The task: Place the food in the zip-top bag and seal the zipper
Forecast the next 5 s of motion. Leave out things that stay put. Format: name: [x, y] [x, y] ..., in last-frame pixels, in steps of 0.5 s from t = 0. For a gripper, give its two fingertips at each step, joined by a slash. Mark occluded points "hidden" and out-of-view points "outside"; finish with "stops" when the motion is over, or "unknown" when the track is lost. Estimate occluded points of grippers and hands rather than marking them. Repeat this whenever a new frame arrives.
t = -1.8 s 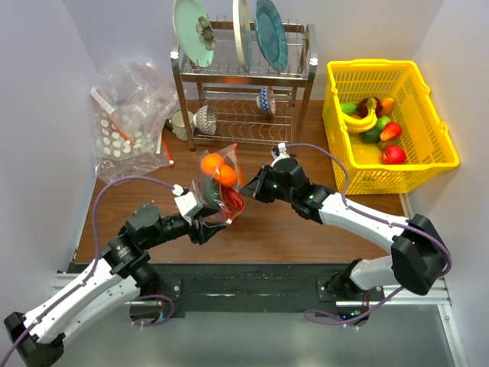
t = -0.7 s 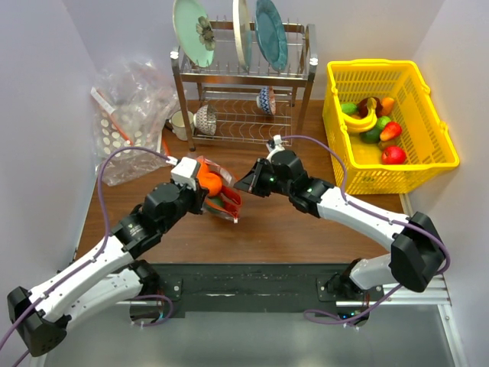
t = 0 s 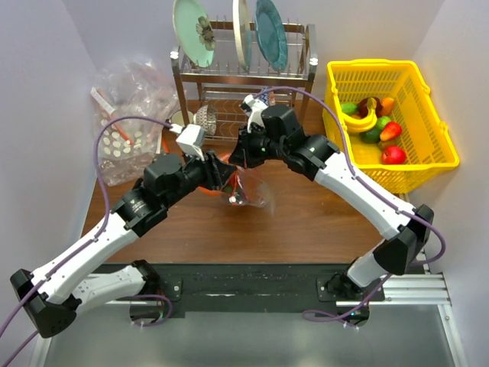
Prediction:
clear zip-top bag with orange zipper: [238, 184] [239, 181] [241, 179] [241, 177] [241, 177] [242, 183] [242, 188] [239, 189] [236, 190] [233, 191] [231, 192]
orange: [212, 184] [217, 180] [222, 177] [223, 175] [222, 176] [219, 191] [216, 201] [212, 201] stops
robot's left gripper: [227, 164]/[235, 166] [225, 163]/[233, 182] [243, 190]/[244, 202] [240, 181]/[242, 195] [247, 191]/[247, 191] [248, 188]/[248, 188] [247, 189]/[247, 189] [242, 188]/[242, 188] [240, 189]/[240, 189] stops
robot's right gripper: [230, 160]/[230, 160] [236, 159]/[236, 159] [240, 154]/[240, 154] [238, 154]/[238, 154] [237, 155]/[237, 155] [234, 155]/[238, 154] [240, 160]/[252, 158] [268, 174]/[277, 164] [254, 195]/[257, 179] [250, 193]/[252, 179] [249, 181]/[249, 180]

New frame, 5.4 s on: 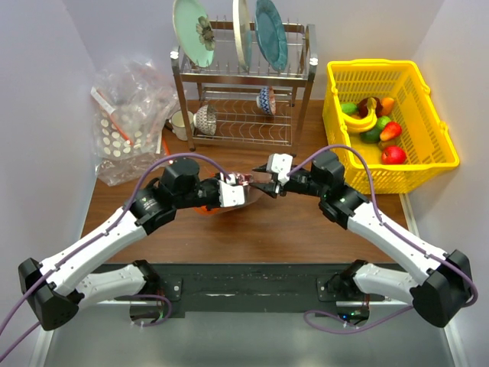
clear zip-top bag with orange zipper: [232, 192] [231, 192] [232, 196] [232, 200] [236, 204] [237, 203] [240, 198] [246, 197] [250, 198] [240, 200] [239, 204]
orange: [209, 202] [209, 202] [212, 207] [215, 212] [225, 218] [220, 215] [218, 208] [219, 205] [220, 206] [210, 209] [217, 216]
orange: hidden hidden hidden [225, 209] [231, 213] [231, 210] [231, 208] [236, 210] [244, 214] [232, 216] [238, 218]
red toy lobster: [238, 183] [239, 184] [242, 188] [245, 193] [246, 195] [250, 193] [253, 193] [257, 195] [259, 198] [248, 196] [248, 196]
robot's left gripper: [239, 190]/[239, 190] [238, 190]/[238, 190] [237, 192]/[237, 192] [234, 180]/[235, 189] [238, 170]/[241, 188] [244, 173]/[246, 183] [244, 177]/[244, 177] [243, 174]/[243, 174] [244, 178]/[244, 178] [246, 171]/[246, 171] [246, 173]/[246, 173]
robot's right gripper: [249, 184]/[252, 171] [246, 193]/[247, 176] [246, 184]/[246, 184] [246, 184]/[246, 184] [245, 182]/[245, 182] [244, 180]/[244, 179] [245, 178]/[245, 178] [254, 174]/[254, 174] [253, 179]/[257, 165] [246, 178]/[248, 164] [244, 177]/[244, 176]

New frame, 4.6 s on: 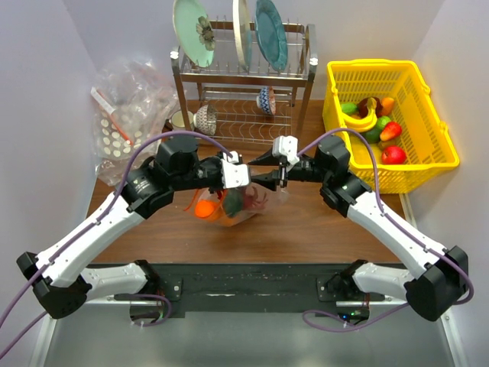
clear zip-top bag with orange zipper: [238, 200] [239, 204] [239, 198] [245, 198] [242, 199] [237, 201] [235, 202] [235, 196] [235, 192] [243, 190] [252, 188]
orange: [207, 209] [218, 217] [213, 210] [219, 218] [212, 212] [212, 212] [214, 214] [213, 208] [210, 202] [221, 204] [225, 201]
orange: [228, 216] [239, 219] [233, 213] [242, 218] [235, 216] [233, 215] [235, 216] [236, 211] [234, 206] [246, 206] [250, 207]
dark green avocado: [233, 203] [241, 203] [237, 198] [239, 204] [234, 203] [234, 203] [235, 203] [234, 198] [232, 194] [241, 193] [244, 193]
red toy lobster: [245, 196] [248, 196] [245, 190] [250, 196] [248, 196] [245, 195] [244, 193] [244, 189] [245, 185] [250, 183] [257, 183]
robot's left gripper: [245, 171]/[245, 171] [245, 173]/[245, 173] [244, 166]/[244, 166] [240, 172]/[240, 172] [241, 172]/[241, 172] [246, 174]/[246, 174] [246, 170]/[246, 170] [240, 160]/[242, 166] [241, 160]/[241, 160] stops
robot's right gripper: [246, 178]/[247, 164] [243, 176]/[243, 176] [245, 167]/[245, 167] [266, 143]/[266, 143] [249, 173]/[251, 158] [242, 183]/[242, 169] [241, 178]/[241, 178] [239, 169]/[239, 169] [237, 168]/[237, 168] [247, 161]/[247, 161] [254, 156]/[254, 155]

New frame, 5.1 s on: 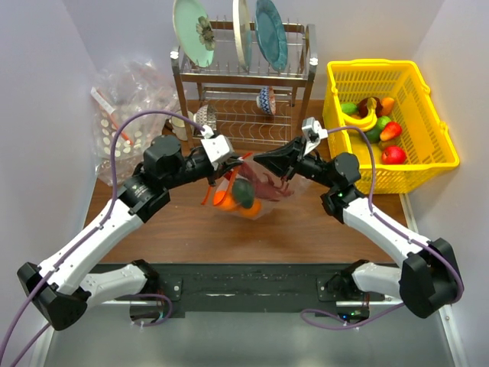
clear zip-top bag with orange zipper: [254, 187] [234, 188] [234, 198] [239, 197] [243, 193] [250, 180] [255, 172] [257, 168] [259, 171] [260, 172] [240, 187]
orange: [225, 200] [211, 203] [217, 214] [216, 212] [217, 207] [224, 191] [226, 180] [225, 172] [227, 177] [227, 177] [218, 175]
orange: [249, 207] [233, 208] [240, 216] [239, 214] [240, 211] [247, 198] [248, 190] [247, 184] [249, 189] [247, 191] [221, 198]
dark green avocado: [243, 193] [232, 195] [237, 204] [236, 204] [237, 199] [242, 185] [243, 176] [241, 171] [243, 175] [243, 176] [239, 187]
red toy lobster: [259, 183] [241, 183] [240, 190] [242, 190] [245, 187] [254, 174] [256, 166] [254, 162] [256, 166] [255, 166] [238, 182]
robot's left gripper: [240, 158]/[240, 158] [237, 160]/[237, 160] [241, 166]/[241, 166] [241, 169]/[241, 169] [237, 168]/[237, 168] [234, 157]/[237, 163] [212, 142]/[229, 168] [196, 163]/[214, 185] [203, 165]/[217, 185] [218, 179]/[218, 179] [213, 152]/[213, 152]
robot's right gripper: [256, 155]/[256, 155] [255, 165]/[262, 146] [240, 181]/[242, 154] [239, 173]/[239, 173] [242, 166]/[242, 166] [248, 152]/[248, 152] [252, 140]/[252, 140] [252, 141]/[252, 141] [253, 140]/[253, 140] [254, 140]/[254, 140] [257, 150]/[257, 150]

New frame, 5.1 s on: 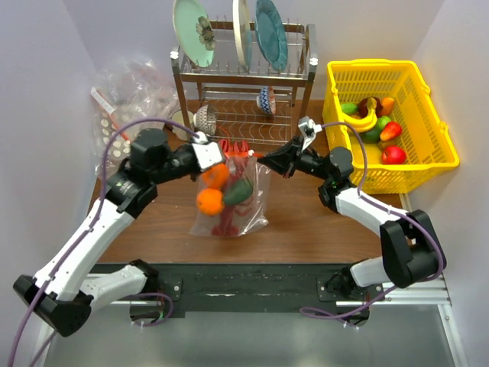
clear zip-top bag with orange zipper: [232, 193] [262, 190] [261, 180] [263, 179] [260, 184] [261, 184] [255, 179] [240, 162] [243, 174] [246, 175] [246, 171]
orange: [215, 175] [238, 192] [235, 183] [240, 173] [233, 185] [234, 188] [231, 183] [223, 166] [225, 178] [229, 181] [229, 178]
orange: [210, 201] [253, 210] [248, 200] [253, 195] [249, 204] [252, 205] [245, 197] [224, 176] [228, 193] [232, 194] [233, 189]
dark green avocado: [238, 192] [265, 193] [259, 188] [257, 186] [256, 192] [258, 193] [254, 189] [246, 177] [244, 191] [247, 193] [249, 189]
red toy lobster: [231, 189] [261, 181] [259, 172] [265, 175] [259, 177] [258, 178] [254, 172] [241, 156] [242, 165] [244, 166] [244, 161]
robot's left gripper: [223, 155]/[223, 155] [227, 179]/[227, 179] [214, 158]/[222, 171] [193, 144]/[206, 156] [199, 144]/[210, 156] [211, 156]/[219, 168] [216, 165]/[216, 165] [215, 141]/[215, 141] [217, 155]/[217, 155] [217, 142]/[217, 142] [217, 159]/[217, 159]

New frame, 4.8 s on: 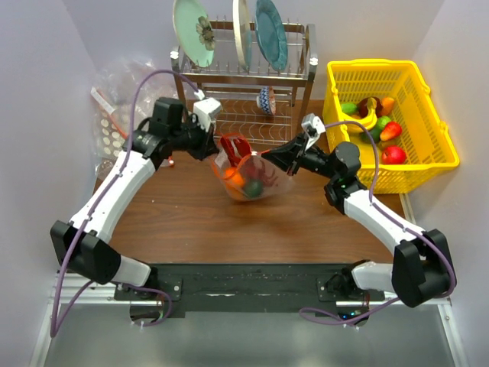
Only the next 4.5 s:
clear zip-top bag with orange zipper: [249, 171] [240, 171] [235, 171] [235, 176] [231, 176] [231, 176] [231, 177] [228, 175] [227, 169] [226, 165]
orange: [233, 178] [223, 177] [218, 176] [222, 172] [219, 172] [217, 173] [214, 174] [212, 172] [210, 164] [213, 161]
orange: [238, 190] [224, 186] [215, 182] [218, 174] [215, 172] [212, 172] [209, 171] [206, 165] [209, 160] [208, 154]
dark green avocado: [253, 188] [243, 189] [236, 191] [232, 188] [230, 188] [229, 188] [228, 188] [225, 185] [220, 179] [223, 177]
red toy lobster: [247, 161] [240, 162] [236, 164] [237, 176] [232, 175] [232, 176] [232, 177] [229, 172] [227, 166] [230, 163]
robot's left gripper: [219, 150]/[219, 150] [218, 147]/[218, 147] [221, 149]/[221, 149] [223, 148]/[223, 148] [224, 148]/[224, 148] [224, 148]/[224, 148] [224, 149]/[224, 149] [227, 146]/[227, 146] [226, 149]/[226, 149] [227, 145]/[227, 145]
robot's right gripper: [262, 154]/[262, 154] [263, 160]/[263, 160] [263, 170]/[267, 165] [246, 165]/[251, 151] [235, 188]/[239, 178] [242, 185]/[244, 180] [243, 177]/[244, 176] [235, 162]/[235, 161] [226, 166]/[227, 165] [230, 161]/[231, 161]

